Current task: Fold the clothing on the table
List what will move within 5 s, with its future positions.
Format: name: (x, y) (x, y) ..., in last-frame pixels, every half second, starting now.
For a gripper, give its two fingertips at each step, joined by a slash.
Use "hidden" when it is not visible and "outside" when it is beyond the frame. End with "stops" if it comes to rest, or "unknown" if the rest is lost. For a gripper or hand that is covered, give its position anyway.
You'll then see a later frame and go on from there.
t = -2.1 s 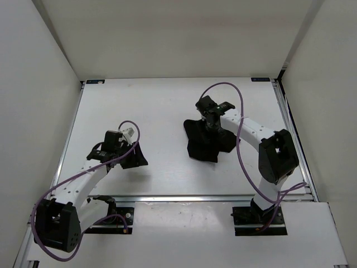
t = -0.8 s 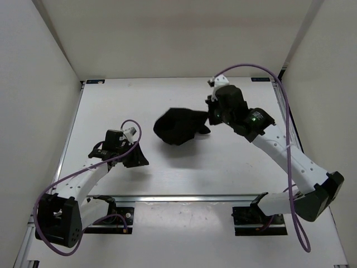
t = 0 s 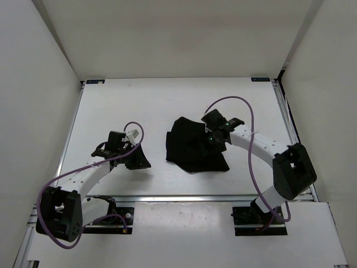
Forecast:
black cloth: (194, 147) (194, 147) (195, 147) (212, 143) (179, 122) (174, 118) (205, 131) (165, 130) (179, 133) stops
robot's right gripper: (203, 155)/(213, 153) (201, 155)/(208, 152) (203, 156)/(203, 156) (233, 123)/(233, 123) (178, 110)/(178, 110) (216, 111)/(216, 111) (206, 112)/(206, 112) (166, 98)/(166, 98) (229, 133)/(231, 133) (190, 132)/(200, 129) (173, 142)/(180, 138)

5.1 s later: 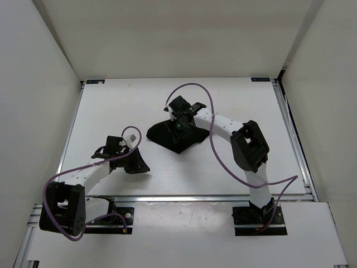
black cloth: (181, 133) (180, 135) (184, 141) (181, 150) (183, 144) (185, 142) (185, 142) (185, 141) (185, 140) (185, 137) (182, 138)
robot's left gripper: (147, 170)/(149, 169) (146, 170)/(149, 169) (146, 174)/(149, 173) (145, 175)/(147, 174) (145, 172)/(148, 171) (157, 149)/(163, 148) (162, 157)/(169, 157) (167, 154)/(174, 156) (167, 156)/(167, 156) (164, 149)/(164, 149) (154, 143)/(154, 143)
robot's right gripper: (175, 142)/(182, 139) (185, 141)/(185, 141) (182, 143)/(182, 143) (186, 102)/(187, 102) (194, 129)/(201, 127) (201, 151)/(205, 150) (200, 151)/(204, 150) (201, 154)/(205, 154) (201, 154)/(205, 154) (200, 154)/(203, 154) (199, 157)/(201, 157)

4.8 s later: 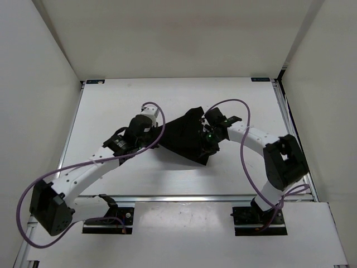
black cloth: (185, 136) (178, 140) (175, 147) (171, 160) (171, 163) (174, 159) (186, 146) (187, 141) (188, 138) stops
robot's left gripper: (159, 139)/(159, 139) (150, 149)/(150, 149) (152, 165)/(152, 165) (164, 159)/(164, 159) (158, 168)/(158, 168) (153, 175)/(153, 175) (167, 144)/(167, 144) (166, 139)/(166, 139) (165, 139)/(165, 139) stops
robot's right gripper: (198, 157)/(201, 157) (200, 151)/(202, 151) (202, 151)/(204, 151) (196, 136)/(199, 136) (179, 150)/(182, 150) (184, 157)/(186, 156) (190, 134)/(192, 134) (195, 141)/(202, 137) (208, 152)/(212, 148) (206, 152)/(210, 148) (207, 153)/(209, 151)

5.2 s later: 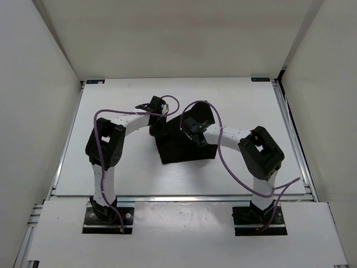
robot's left gripper: (163, 138)/(163, 138) (163, 138)/(163, 138) (165, 138)/(165, 138) (159, 132)/(159, 132) (157, 140)/(157, 140) (152, 151)/(153, 151) (154, 154)/(158, 153) (159, 158)/(163, 156) (155, 157)/(155, 157) (159, 159)/(159, 159) (173, 144)/(173, 144)
robot's right gripper: (209, 150)/(209, 150) (212, 151)/(212, 151) (215, 155)/(218, 154) (218, 163)/(221, 164) (214, 164)/(217, 166) (215, 166)/(215, 166) (215, 166)/(215, 166) (216, 166)/(216, 166) (219, 164)/(219, 164) (219, 164)/(219, 164) (213, 147)/(213, 147)

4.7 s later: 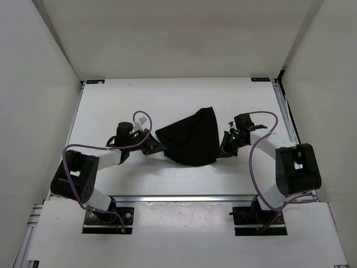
black cloth: (192, 139) (194, 138) (191, 140) (195, 100) (185, 128) (195, 140) (196, 113) (194, 107) (189, 126) (185, 146) (185, 149)
robot's left gripper: (167, 148)/(167, 148) (162, 149)/(162, 149) (157, 159)/(157, 159) (166, 91)/(166, 91) (158, 112)/(158, 112) (157, 107)/(157, 107) (164, 84)/(164, 84) (157, 129)/(157, 129) (158, 162)/(158, 162) (153, 142)/(153, 142) (152, 141)/(153, 140)
robot's right gripper: (215, 157)/(215, 157) (224, 156)/(224, 156) (221, 163)/(221, 163) (226, 90)/(226, 90) (229, 116)/(229, 116) (240, 105)/(240, 105) (235, 87)/(235, 87) (226, 129)/(226, 129) (223, 161)/(223, 161) (216, 136)/(216, 136) (214, 135)/(214, 135)

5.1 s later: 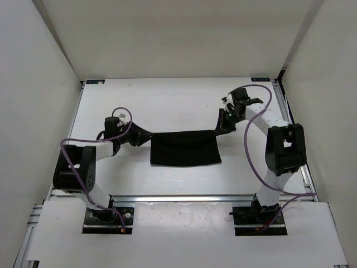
robot's left gripper: (151, 137)/(153, 134) (154, 121)/(154, 121) (165, 145)/(165, 145) (163, 154)/(163, 154) (162, 155)/(162, 155) (161, 158)/(161, 158) (161, 159)/(161, 159) stops
robot's right gripper: (214, 134)/(215, 134) (213, 123)/(213, 123) (196, 138)/(196, 138) (188, 129)/(188, 129) (190, 131)/(194, 132) (186, 142)/(189, 141) (192, 140)/(192, 139) (192, 131)/(192, 131) (195, 124)/(196, 124) (195, 139)/(195, 139) (200, 129)/(201, 129)

